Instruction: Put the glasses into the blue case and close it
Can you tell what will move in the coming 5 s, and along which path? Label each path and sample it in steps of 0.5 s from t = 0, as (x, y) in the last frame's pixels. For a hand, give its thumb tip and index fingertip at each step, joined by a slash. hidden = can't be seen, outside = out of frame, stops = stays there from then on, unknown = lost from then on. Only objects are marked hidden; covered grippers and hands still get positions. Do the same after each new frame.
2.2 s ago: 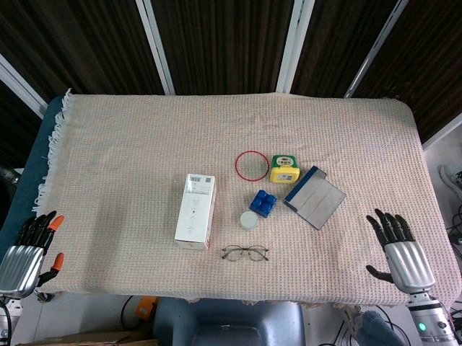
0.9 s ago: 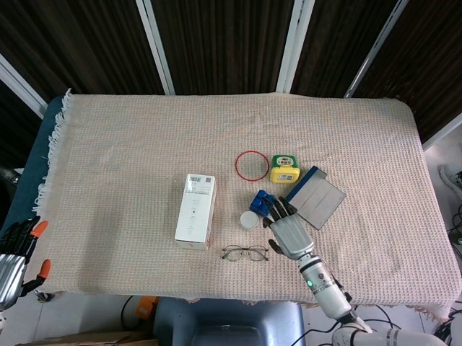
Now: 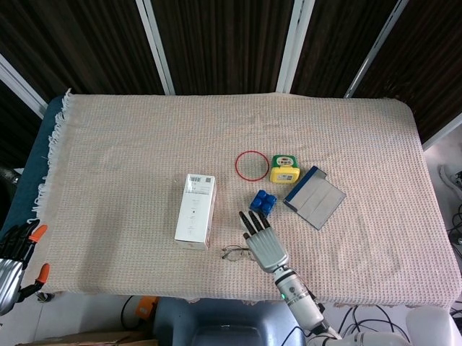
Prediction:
wire-frame glasses: (245, 253) (245, 253) (245, 253) (245, 253) (246, 254) (253, 250) (283, 232) (320, 210) (330, 195) (317, 196) (312, 197)
left robot hand: (47, 265)/(45, 226) (47, 265)/(46, 226) (47, 265)/(45, 226) (46, 266)/(45, 227) (47, 266)/(45, 227) (48, 266)/(48, 228) (51, 265)/(51, 227) (54, 261)/(55, 224) (57, 258)/(59, 221) stops
right robot hand: (251, 249)/(246, 239) (249, 249)/(244, 242) (248, 249)/(244, 243) (246, 250)/(242, 244) (245, 250)/(241, 245) (250, 247)/(246, 242) (280, 232)/(276, 226) (317, 210)/(313, 204) (326, 195)/(322, 189) (312, 195)/(307, 189) (309, 194)/(302, 186)

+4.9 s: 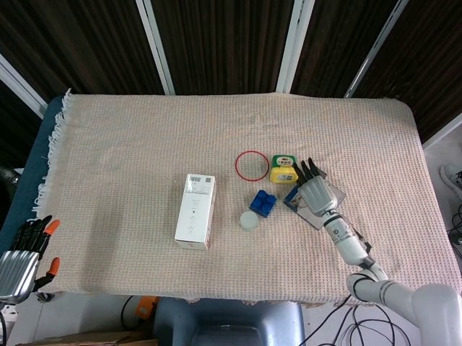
wire-frame glasses: (312, 197) (312, 197) (312, 197) (312, 197) (310, 196) (308, 194) (306, 194) stops
right robot hand: (307, 195)/(301, 189) (315, 187)/(308, 175) (321, 185)/(316, 173) (322, 184)/(316, 169) (316, 181)/(310, 162) (309, 180)/(302, 159) (309, 179)/(302, 158) (322, 188)/(315, 169) (336, 207)/(330, 197) (330, 208)/(324, 200) (327, 207)/(321, 198)

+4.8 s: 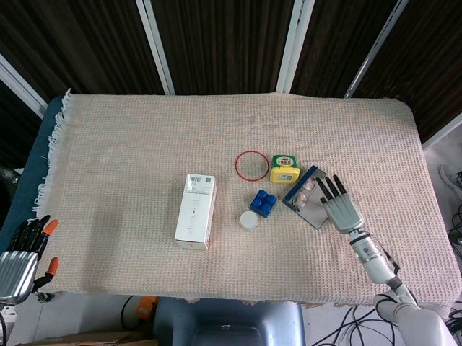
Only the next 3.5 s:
wire-frame glasses: (305, 192) (302, 190) (298, 185) (297, 185) (304, 196) (308, 214) hidden hidden
blue glasses case: (314, 197) (310, 194) (305, 189) (303, 187) (308, 198) (309, 214) stops
right robot hand: (328, 208)/(322, 200) (326, 205)/(320, 196) (320, 196)/(313, 187) (315, 197)/(309, 188) (319, 210)/(313, 201) (320, 228)/(315, 217) (316, 218)/(311, 203) (311, 210)/(308, 194)

